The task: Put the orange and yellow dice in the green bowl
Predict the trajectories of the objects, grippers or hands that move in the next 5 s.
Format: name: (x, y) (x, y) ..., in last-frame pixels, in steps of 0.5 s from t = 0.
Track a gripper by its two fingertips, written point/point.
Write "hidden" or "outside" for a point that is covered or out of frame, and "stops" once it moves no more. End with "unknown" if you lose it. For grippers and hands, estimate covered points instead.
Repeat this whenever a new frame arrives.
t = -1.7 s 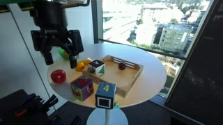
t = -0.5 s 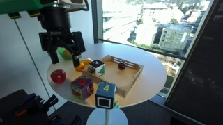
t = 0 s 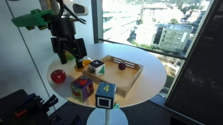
purple and green picture cube: (82, 88) (82, 88) (82, 88) (82, 88) (82, 89) (82, 89) (81, 90) (80, 91) (77, 86) (78, 75) (80, 61)
gripper: (80, 68)/(65, 64) (84, 73)/(70, 68) (85, 79)/(72, 74) (86, 83)/(73, 78) (88, 84)/(75, 79) (88, 86)/(75, 80) (88, 88)/(76, 84) (83, 89)/(75, 86) (78, 86)/(71, 84) (80, 73)/(74, 72) (82, 59)/(76, 59)

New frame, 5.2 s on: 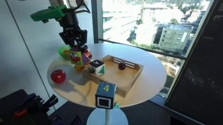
purple and green picture cube: (81, 56) (78, 49) (78, 49) (77, 48) (77, 47) (76, 43) (75, 42) (73, 41) (73, 41) (72, 42) (72, 43)
gripper: (82, 53)/(76, 53) (80, 46)/(74, 46) (80, 46)/(73, 47) (80, 46)/(73, 47) (78, 45)/(72, 46) (78, 41)/(72, 42) (77, 40)/(71, 41) (75, 39)/(70, 40) (74, 38)/(69, 39) (74, 40)/(69, 41) (75, 41)/(70, 42)

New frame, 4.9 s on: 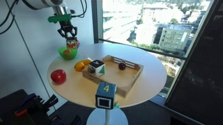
gripper: (75, 41)/(70, 42) (74, 41)/(69, 42) (74, 41)/(69, 42) (74, 41)/(69, 42) (73, 41)/(68, 42) (72, 42)/(67, 43) (74, 42)/(67, 43) (75, 41)/(64, 42) (75, 40)/(64, 41) (74, 37)/(64, 39) (75, 37)/(64, 37)

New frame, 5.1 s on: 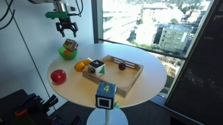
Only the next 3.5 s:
gripper: (75, 37)/(64, 37) (75, 38)/(64, 37) (74, 36)/(63, 35) (71, 31)/(60, 30) (68, 25)/(56, 24) (63, 20)/(51, 19) (59, 20)/(46, 19) (58, 21)/(45, 19)

